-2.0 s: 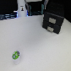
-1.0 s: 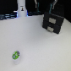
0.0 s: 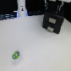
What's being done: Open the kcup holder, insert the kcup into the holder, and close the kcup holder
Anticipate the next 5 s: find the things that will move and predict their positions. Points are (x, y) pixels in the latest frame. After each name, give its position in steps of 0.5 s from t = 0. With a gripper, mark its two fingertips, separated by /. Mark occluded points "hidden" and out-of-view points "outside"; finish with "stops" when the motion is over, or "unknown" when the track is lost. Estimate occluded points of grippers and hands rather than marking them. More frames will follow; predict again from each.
black k-cup holder drawer with silver handle: (53, 19) (53, 19) (53, 19) (53, 19) (53, 20) (53, 21) (53, 22) (52, 24) (51, 26) (51, 27) (51, 27)
robot gripper with teal fingertips: (46, 10)/(56, 13) (47, 14)/(56, 17) (47, 18)/(56, 21) (48, 22)/(56, 25) (48, 23)/(56, 26) (48, 25)/(55, 27) (47, 26)/(55, 29) (46, 31)/(54, 34) (44, 34)/(53, 38) (43, 36)/(53, 42) (41, 36)/(52, 44)

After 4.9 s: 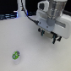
white k-cup with green lid: (16, 57) (16, 57) (16, 57) (16, 57) hidden hidden hidden (16, 57) (16, 57) (17, 56) hidden
robot gripper with teal fingertips: (42, 36)/(53, 43) (37, 37)/(47, 48) (28, 39)/(35, 54) (20, 45)/(21, 58) (16, 50)/(16, 63) (16, 52)/(16, 64) (16, 53)/(16, 66) (15, 54)/(14, 64) (15, 53)/(14, 60) (16, 52)/(15, 58) (20, 43)/(19, 49)

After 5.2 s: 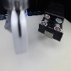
white k-cup with green lid: hidden hidden hidden (50, 14) (54, 14) (58, 13) (58, 14) (57, 14) (54, 14) (53, 15) (53, 16)
robot gripper with teal fingertips: (22, 37)/(22, 43) (30, 28)/(32, 34) (38, 19)/(43, 24) (47, 10)/(54, 15) (51, 11)/(58, 14) (55, 11)/(62, 13) (55, 11)/(62, 13) (54, 12)/(60, 14) (51, 12)/(58, 14) (51, 13)/(57, 15) (50, 14)/(56, 16)

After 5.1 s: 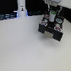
white k-cup with green lid: (52, 16) (53, 17) (54, 18) (54, 19) (54, 19) (54, 20) (53, 19) (52, 17) (52, 18) (52, 19) (52, 21)
robot gripper with teal fingertips: (50, 14)/(56, 16) (50, 15)/(57, 17) (51, 16)/(57, 17) (51, 17)/(58, 18) (51, 18)/(57, 19) (51, 18)/(57, 20) (51, 17)/(57, 19) (50, 16)/(56, 17) (49, 17)/(55, 18) (49, 18)/(55, 20) (49, 20)/(55, 22)

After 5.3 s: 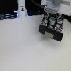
white k-cup with green lid: (52, 22) (52, 22) (52, 23) (52, 24) (52, 24) (52, 24) hidden hidden hidden hidden hidden
black k-cup holder drawer with silver handle: (51, 27) (51, 27) (51, 27) (51, 27) (51, 27) (51, 27) (51, 27) (51, 27) (52, 25) (52, 23) (53, 21)
robot gripper with teal fingertips: (49, 22)/(56, 23) (49, 21)/(57, 22) (48, 20)/(59, 22) (47, 19)/(59, 22) (45, 24)/(57, 27) (43, 32)/(56, 36) (43, 37)/(57, 41) (43, 39)/(55, 38) (46, 38)/(56, 36) (50, 34)/(59, 32) (51, 28)/(58, 26)

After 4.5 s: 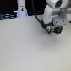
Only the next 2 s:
black k-cup holder drawer with silver handle: (52, 23) (53, 21) (53, 19) stops
robot gripper with teal fingertips: (50, 34)/(59, 32) (51, 28)/(58, 26) (50, 24)/(57, 22) (53, 20)/(60, 18) (56, 16)/(63, 14)

